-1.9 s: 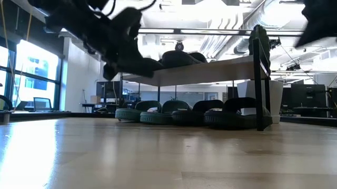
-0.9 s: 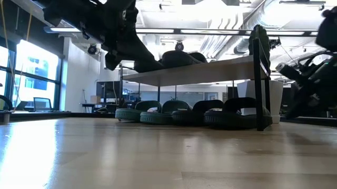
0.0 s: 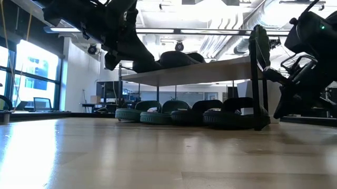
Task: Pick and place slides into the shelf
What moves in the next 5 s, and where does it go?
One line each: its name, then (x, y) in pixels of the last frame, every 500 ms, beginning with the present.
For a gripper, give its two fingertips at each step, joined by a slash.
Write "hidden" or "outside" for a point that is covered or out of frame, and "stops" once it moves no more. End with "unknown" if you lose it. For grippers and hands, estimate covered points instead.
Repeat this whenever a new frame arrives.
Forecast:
robot's left gripper: (155, 53)/(155, 53) (155, 53)/(155, 53) (155, 54)/(155, 54) (154, 55)/(154, 55) (154, 55)/(154, 55) (148, 60)/(148, 60) (154, 84)/(154, 84) (209, 107)/(209, 107) (213, 104)/(213, 104) (212, 115)/(212, 115) (223, 113)/(223, 113)
robot's right gripper: (274, 117)/(274, 117) (286, 120)/(286, 120) (276, 114)/(276, 114) (271, 121)/(271, 121) (264, 111)/(264, 111) (269, 117)/(269, 117) (271, 115)/(271, 115) (277, 98)/(277, 98) (282, 95)/(282, 95) (281, 94)/(281, 94) (280, 93)/(280, 93)

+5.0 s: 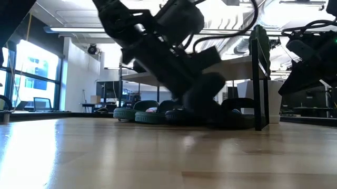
robot's left gripper: (223, 113)/(223, 113) (224, 119)/(224, 119) (174, 115)/(174, 115) (172, 108)/(172, 108) (168, 105)/(168, 105) (174, 110)/(174, 110) (178, 112)/(178, 112) (178, 78)/(178, 78) outside outside outside
robot's right gripper: (280, 93)/(280, 93) (280, 93)/(280, 93) (280, 93)/(280, 93) (280, 92)/(280, 92) (280, 92)/(280, 92) (280, 92)/(280, 92) (280, 92)/(280, 92) (278, 91)/(278, 91) (258, 42)/(258, 42) (238, 26)/(238, 26) (218, 45)/(218, 45)

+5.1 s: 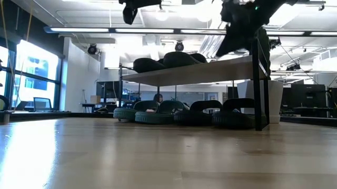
robot's left gripper: outside outside outside outside outside (139, 33)/(139, 33) (129, 84)/(129, 84) (138, 101)/(138, 101) (149, 109)/(149, 109) (149, 114)/(149, 114) (156, 108)/(156, 108)
robot's right gripper: (217, 54)/(217, 54) (201, 64)/(201, 64) (195, 61)/(195, 61) (192, 62)/(192, 62) (193, 63)/(193, 63) (201, 51)/(201, 51) (204, 48)/(204, 48) (205, 50)/(205, 50) stops

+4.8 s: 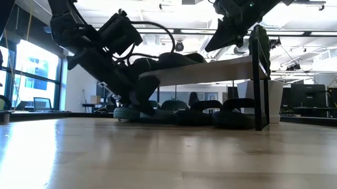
green slide sandal: (164, 113) (164, 113) (164, 113) (164, 113) (164, 113) (164, 113) (164, 113) (164, 113) (167, 113) (169, 113) (171, 113)
robot's left gripper: (155, 109)/(155, 109) (156, 108)/(156, 108) (114, 104)/(114, 104) (112, 110)/(112, 110) (112, 109)/(112, 109) (118, 111)/(118, 111) (119, 111)/(119, 111) (120, 111)/(120, 111) (123, 104)/(123, 104) (117, 92)/(117, 92) (119, 47)/(119, 47)
robot's right gripper: (206, 50)/(206, 50) (206, 50)/(206, 50) (205, 49)/(205, 49) (205, 49)/(205, 49) (205, 49)/(205, 49) (205, 49)/(205, 49) (205, 50)/(205, 50) (205, 50)/(205, 50) (210, 43)/(210, 43) (217, 39)/(217, 39) (218, 37)/(218, 37)

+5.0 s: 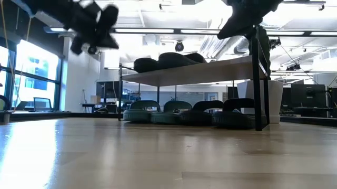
dark slide sandal: (181, 60) (181, 60) (181, 60) (181, 60) (183, 60) (183, 60) (183, 60) (188, 59) stops
dark slide sandal: (151, 65) (151, 65) (151, 65) (151, 65) (152, 65) (152, 65) (152, 65) (157, 65) stops
wooden shelf with black frame: (198, 81) (198, 81) (198, 81) (198, 81) (200, 81) (200, 81) (200, 81) (205, 80) stops
robot's left gripper: (119, 47)/(119, 47) (120, 48)/(120, 48) (124, 81)/(124, 81) (129, 98)/(129, 98) (131, 103)/(131, 103) (126, 102)/(126, 102) (131, 110)/(131, 110) (141, 109)/(141, 109) (144, 109)/(144, 109) (144, 110)/(144, 110) (137, 104)/(137, 104)
robot's right gripper: (218, 37)/(218, 37) (217, 40)/(217, 40) (223, 37)/(223, 37) (230, 39)/(230, 39) (232, 41)/(232, 41) (232, 41)/(232, 41) (232, 42)/(232, 42) (232, 42)/(232, 42) (233, 43)/(233, 43) (243, 41)/(243, 41) (243, 39)/(243, 39)

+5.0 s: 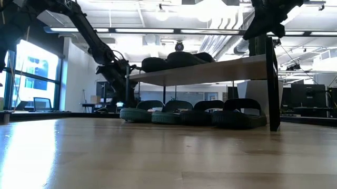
robot's left gripper: (137, 104)/(137, 104) (126, 77)/(126, 77) (110, 32)/(110, 32) (115, 10)/(115, 10) outside outside outside outside outside outside outside
robot's right gripper: (243, 39)/(243, 39) (244, 35)/(244, 35) (247, 35)/(247, 35) (253, 29)/(253, 29) (265, 2)/(265, 2) outside outside outside outside outside outside

